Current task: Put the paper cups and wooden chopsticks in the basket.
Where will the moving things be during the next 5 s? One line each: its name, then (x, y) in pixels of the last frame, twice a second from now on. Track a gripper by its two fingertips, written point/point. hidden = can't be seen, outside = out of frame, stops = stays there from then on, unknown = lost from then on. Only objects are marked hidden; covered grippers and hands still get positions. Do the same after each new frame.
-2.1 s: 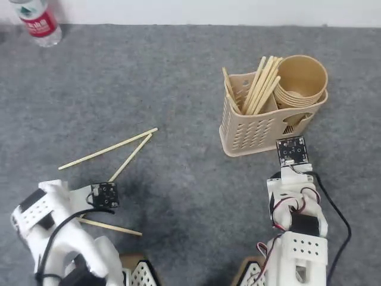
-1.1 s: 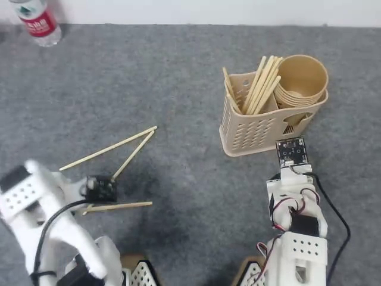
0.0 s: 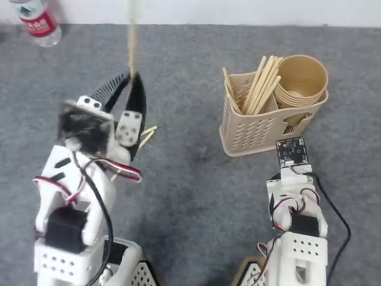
wooden chopstick: (132, 63) (227, 52) (252, 67) (268, 81) (265, 97) (262, 109) stops
wooden chopstick: (119, 172) (119, 172) (119, 172) (119, 172) (119, 172) (119, 172) (119, 172) (119, 165) (140, 102) (186, 78) (237, 93)
left gripper: (136, 72)/(130, 72) (233, 55)/(226, 55) (257, 70)/(251, 68) (213, 102)/(193, 92) (162, 139)/(143, 126) (121, 169)/(105, 155) (123, 174)/(112, 162) (121, 168)/(117, 163) (143, 99)/(138, 97) (191, 62)/(180, 59) (243, 65)/(223, 58)

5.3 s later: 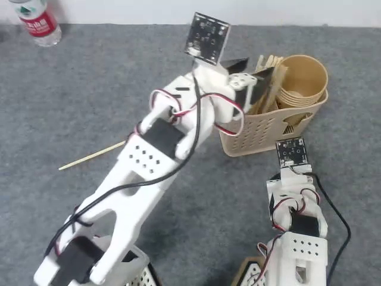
wooden chopstick: (268, 102) (272, 116) stops
wooden chopstick: (108, 149) (108, 149) (108, 149) (108, 149) (110, 148) (111, 147) (150, 114) (201, 38) (247, 51) (268, 103) (269, 115)
left gripper: (274, 67)/(249, 58) (149, 110)/(129, 95) (105, 164)/(93, 147) (101, 157)/(94, 145) (104, 154)/(100, 145) (108, 151)/(106, 146) (137, 120)/(136, 116) (203, 28)/(197, 27) (251, 49)/(245, 48) (267, 91)/(249, 82) (152, 120)/(128, 118)
right gripper: (278, 173)/(283, 173) (278, 173)/(283, 173) (278, 173)/(283, 173) (278, 173)/(283, 173) (277, 173)/(283, 173) (276, 173)/(282, 173) (276, 173)/(282, 173) (276, 173)/(282, 173) (276, 173)/(282, 173) (276, 173)/(282, 173) (294, 171)/(300, 171)

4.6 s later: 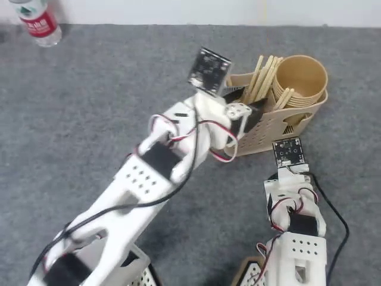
wooden chopstick: (260, 101) (260, 101) (260, 101) (260, 101) (260, 101) (261, 105) (240, 111) (212, 117) (189, 122) (190, 120) (196, 117)
wooden chopstick: (272, 117) (272, 117) (272, 117) (272, 117) (272, 117) (273, 121) (252, 128) (222, 134) (198, 140) (198, 138) (204, 135)
wooden chopstick: (268, 116) (269, 114) (269, 114) (269, 114) (269, 114) (270, 119) (249, 127) (220, 133) (196, 139) (197, 137) (203, 134)
beige plastic basket: (270, 113) (270, 113) (270, 113) (270, 113) (270, 113) (271, 115) (251, 120) (223, 126) (199, 131) (200, 129) (208, 126)
stack of brown paper cups: (299, 87) (299, 87) (299, 87) (299, 87) (299, 87) (300, 91) (280, 97) (251, 105) (226, 113) (226, 113) (233, 110)
left gripper: (267, 98)/(245, 87) (123, 125)/(98, 126) (124, 161)/(106, 162) (120, 162)/(111, 162) (119, 162)/(114, 162) stops
right gripper: (276, 173)/(282, 173) (299, 170)/(304, 170) (319, 151)/(327, 151) (327, 103)/(346, 104) (318, 88)/(342, 90) (313, 96)/(327, 97) (295, 102)/(302, 103) (268, 109)/(274, 109) (244, 117)/(251, 117) (245, 117)/(252, 117) (252, 115)/(259, 115)

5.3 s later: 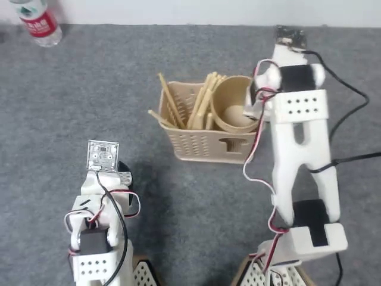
wooden chopstick: (201, 114) (207, 120) (205, 119) (205, 115) (206, 113) (205, 117) stops
wooden chopstick: (208, 133) (214, 139) (212, 138) (214, 131) (215, 128) (213, 133) stops
stack of brown paper cups: (237, 108) (243, 114) (242, 116) (243, 110) (245, 106) (245, 111) stops
left gripper: (120, 161)/(114, 161) (120, 161)/(114, 161) (120, 161)/(114, 161) (120, 161)/(114, 161) (120, 161)/(114, 161) (122, 162)/(114, 162) (127, 166)/(113, 166) (118, 169)/(112, 170) (121, 177)/(115, 177) (123, 185)/(117, 185) (124, 189)/(119, 189)
right gripper: (257, 114)/(263, 114) (263, 118)/(269, 118) (261, 119)/(268, 120) (261, 110)/(272, 108) (263, 102)/(284, 97) (280, 105)/(314, 99) (304, 135)/(341, 135) (303, 158)/(321, 159) (288, 168)/(303, 169) (273, 178)/(285, 179) (266, 190)/(274, 190)

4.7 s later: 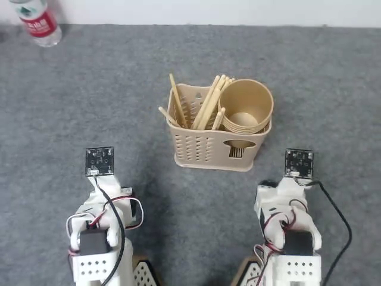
right gripper: (267, 182)/(277, 183) (266, 195)/(271, 195) stops

